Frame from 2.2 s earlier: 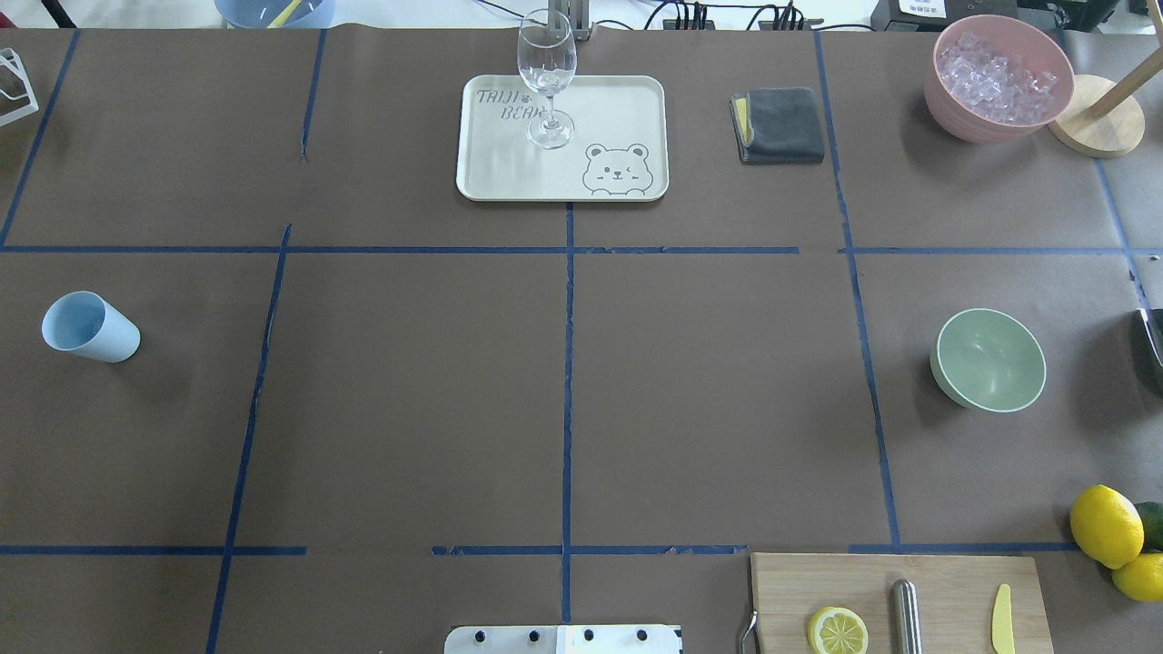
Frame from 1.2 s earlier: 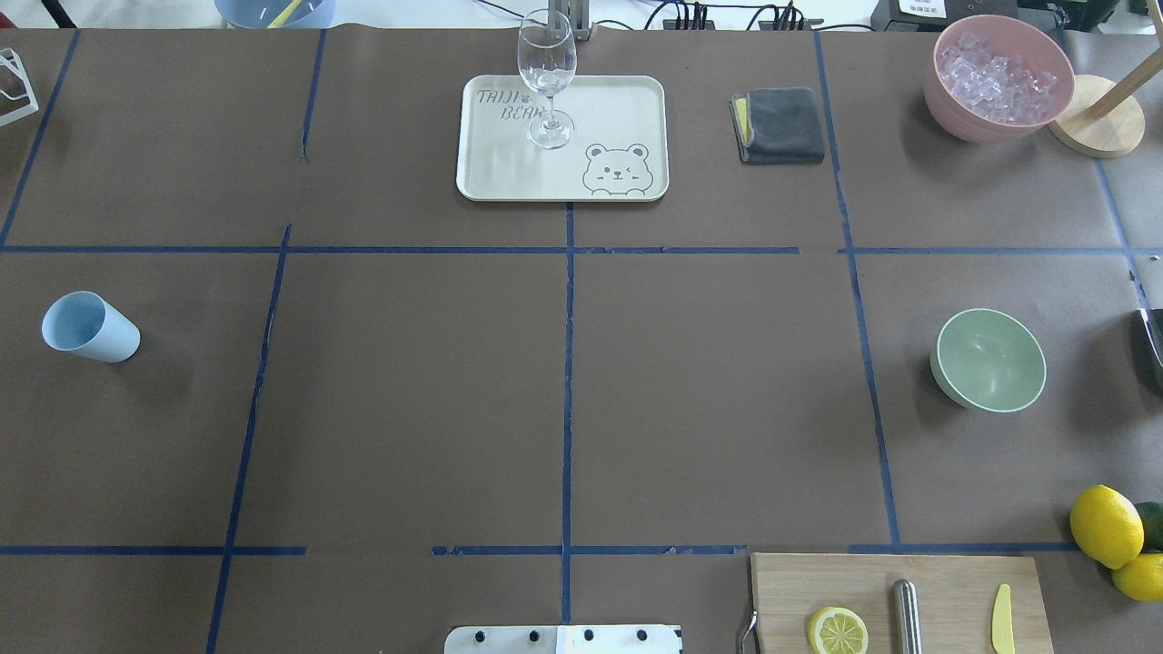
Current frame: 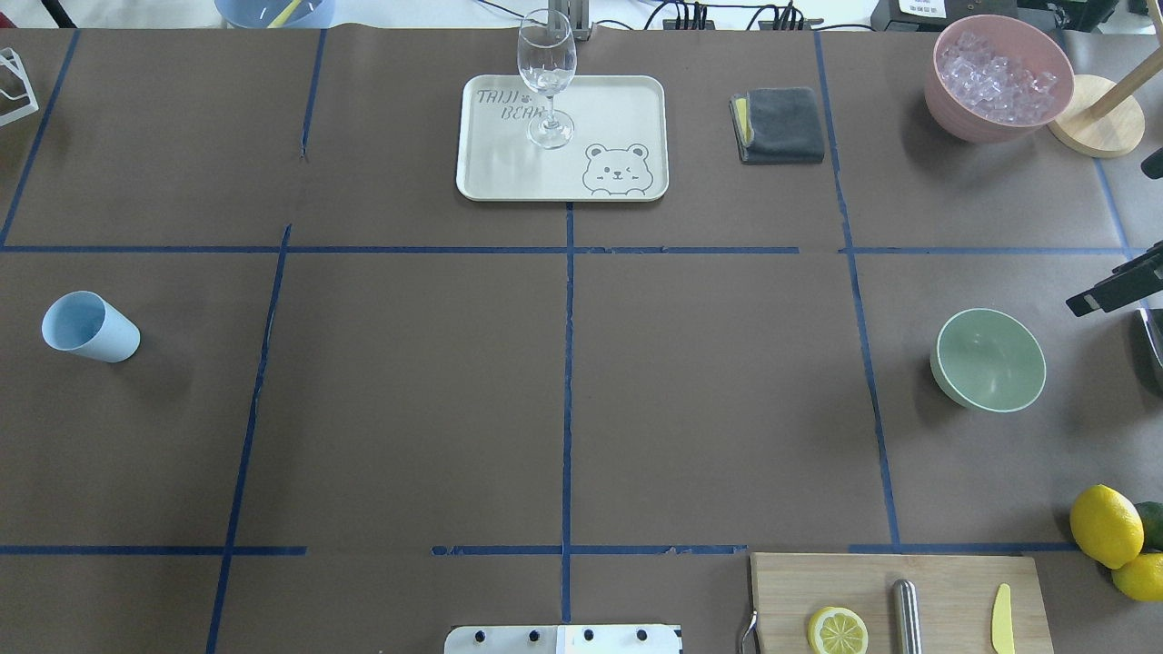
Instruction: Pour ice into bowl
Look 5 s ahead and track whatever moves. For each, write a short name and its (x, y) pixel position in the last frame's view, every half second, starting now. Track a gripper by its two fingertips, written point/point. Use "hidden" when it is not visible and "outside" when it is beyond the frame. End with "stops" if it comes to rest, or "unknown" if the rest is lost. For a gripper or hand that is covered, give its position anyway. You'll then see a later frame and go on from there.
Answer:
green bowl: (989, 360) (988, 359) (986, 355) (948, 334) (768, 295) (587, 280) (438, 308) (415, 332) stops
robot's right gripper: (1073, 308)/(1116, 279) (1006, 318)/(1048, 293) (989, 328)/(1015, 314) (987, 318)/(989, 317) (836, 278)/(838, 277) (625, 269)/(628, 269) (487, 306)/(490, 306) (459, 327)/(473, 327) (495, 237)/(562, 237) (766, 122)/(834, 107) (1092, 108)/(1153, 77)

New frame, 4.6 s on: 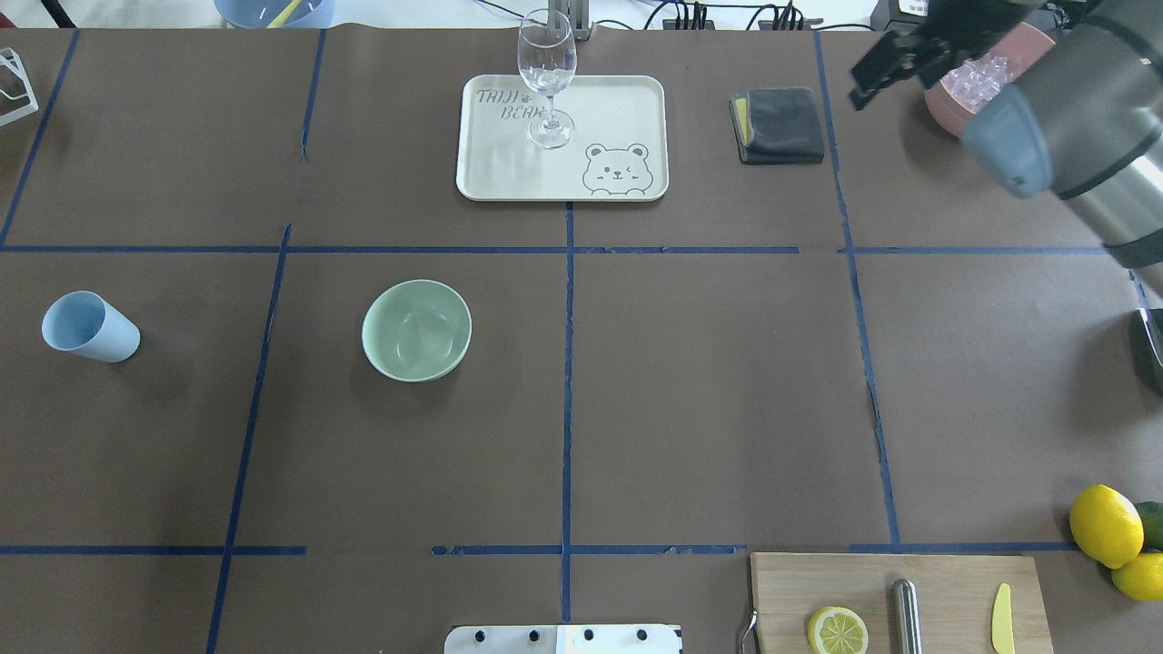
robot's left gripper: outside outside outside outside/(28, 236) (5, 305)/(77, 310) (11, 345)/(82, 345) (30, 341)/(100, 341) (53, 341)/(122, 342) (66, 335)/(135, 335) (59, 324)/(128, 323) (74, 323)/(142, 323)
robot's right gripper: (848, 108)/(913, 88) (1160, 121)/outside outside outside outside outside stops

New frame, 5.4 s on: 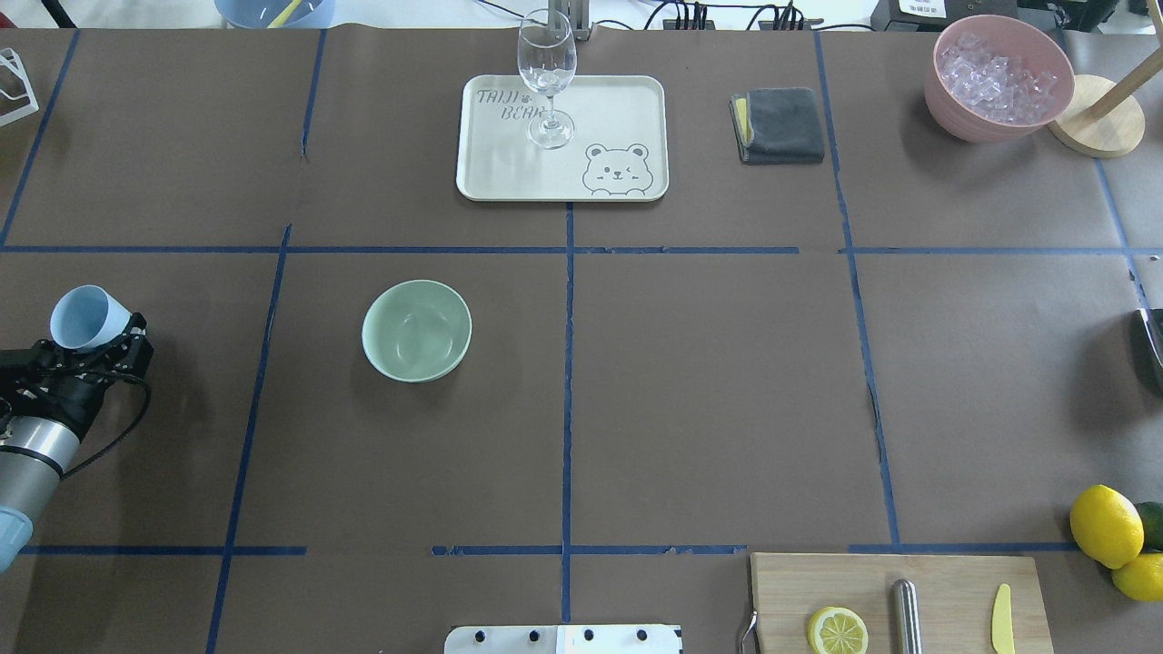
light blue cup: (96, 320) (119, 306) (152, 286) (215, 275) (260, 269) (300, 264) (335, 270) (343, 278) (345, 279) (353, 276) (354, 275)
small pile of ice cubes: hidden hidden (158, 296) (215, 284) (255, 279) (292, 277) (328, 281) (347, 292) (367, 305) (422, 340) (423, 338)
robot's left gripper: (82, 322)/(140, 321) (103, 314)/(152, 317) (141, 278)/(195, 296) (208, 257)/(260, 284) (222, 241)/(268, 276) (278, 233)/(311, 269) (314, 241)/(331, 277) (338, 253)/(342, 287) (343, 252)/(335, 282) (356, 251)/(340, 277) (357, 251)/(341, 277)

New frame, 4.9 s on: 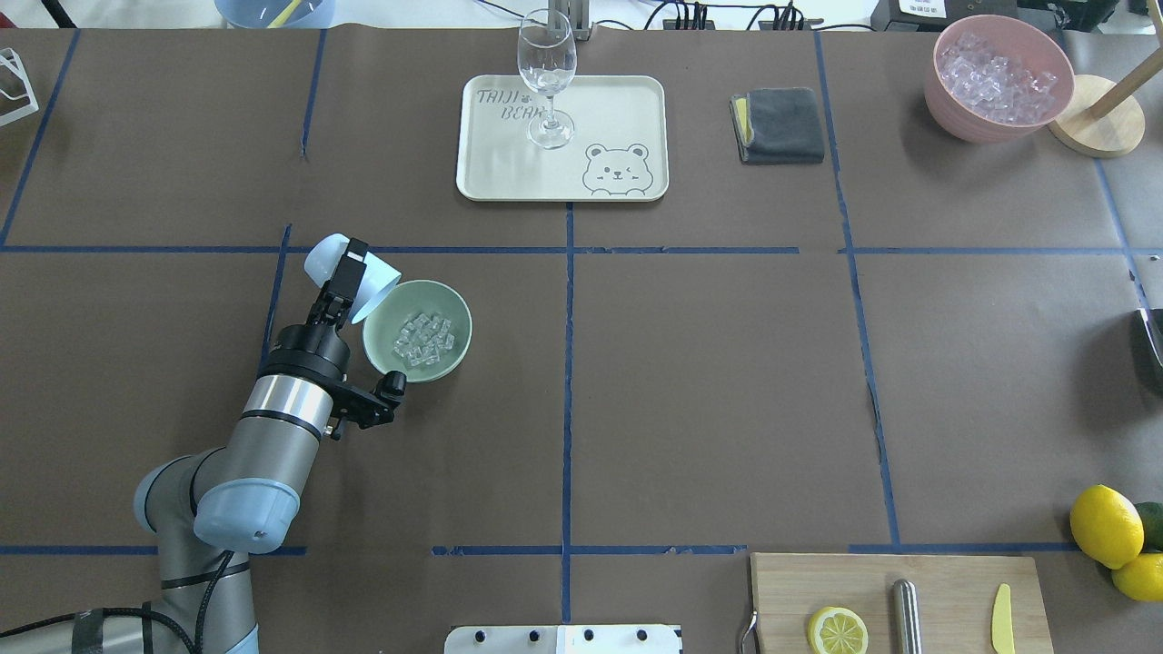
light blue cup: (353, 276) (360, 268) (369, 266) (381, 282) (345, 283) (235, 278) (120, 273) (86, 283) (82, 293) (93, 304) (99, 312)
robot's left gripper: (358, 251)/(341, 277) (358, 244)/(344, 271) (352, 231)/(369, 268) (366, 253)/(406, 292) (350, 280)/(396, 301) (221, 272)/(267, 280) (118, 278)/(166, 279) (77, 284)/(127, 282) (74, 293)/(124, 292) (88, 308)/(139, 308) (67, 313)/(135, 313)

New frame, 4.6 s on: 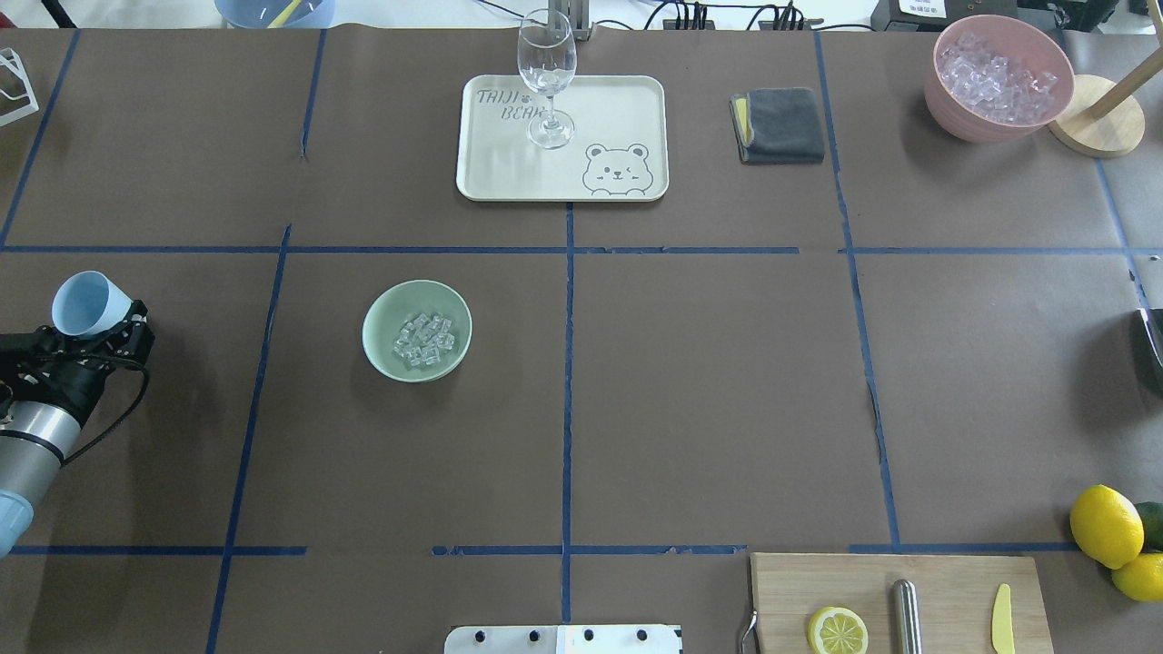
robot's left gripper: (86, 310)/(142, 310) (53, 312)/(123, 312) (33, 294)/(106, 305) outside/(42, 255) outside outside outside outside outside stops
robot's right gripper: outside outside outside outside outside outside (969, 209)/(1017, 185) (712, 227)/(773, 212) (543, 265)/(617, 252) (446, 314)/(518, 303) (438, 334)/(506, 325)

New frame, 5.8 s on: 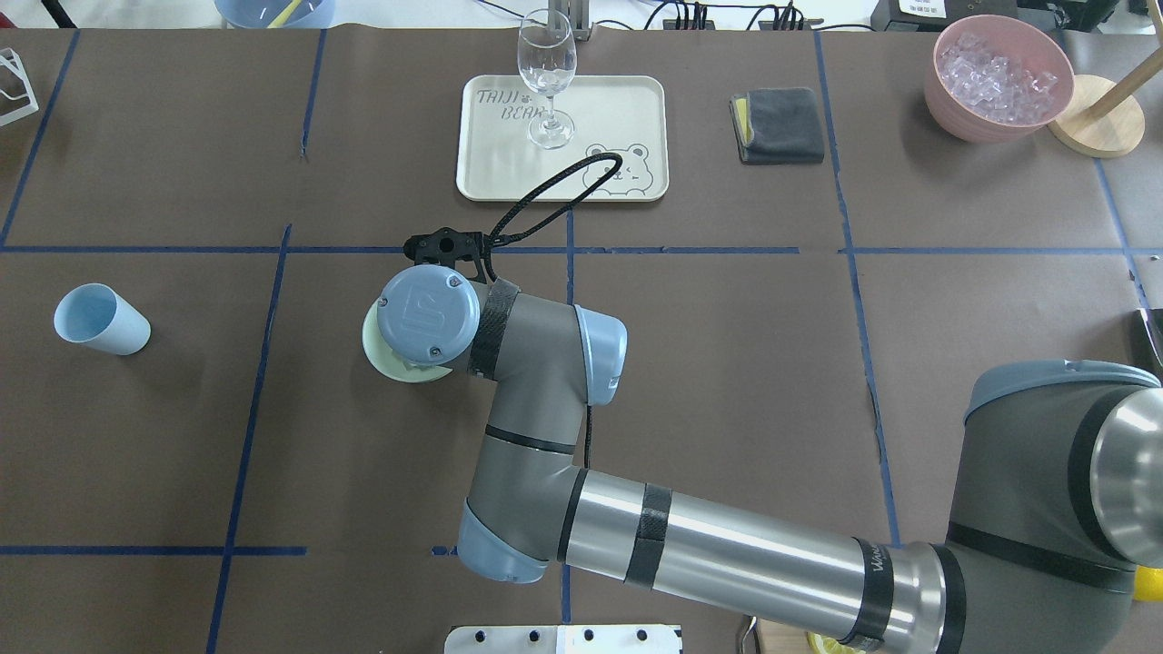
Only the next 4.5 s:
green bowl: (416, 331) (451, 286) (524, 260) (706, 286) (888, 313) (974, 342) (981, 351) stops
small pile of ice cubes: (423, 338) (454, 299) (522, 277) (696, 302) (871, 326) (952, 352) (961, 360) stops
robot's right gripper: (460, 342)/(481, 340) (463, 313)/(466, 313) (574, 238)/(577, 238) (787, 217)/(790, 217) (952, 284)/(955, 283) (1007, 329)/(1009, 328) (1012, 333)/(1014, 332) (1046, 294)/(1083, 281) outside outside

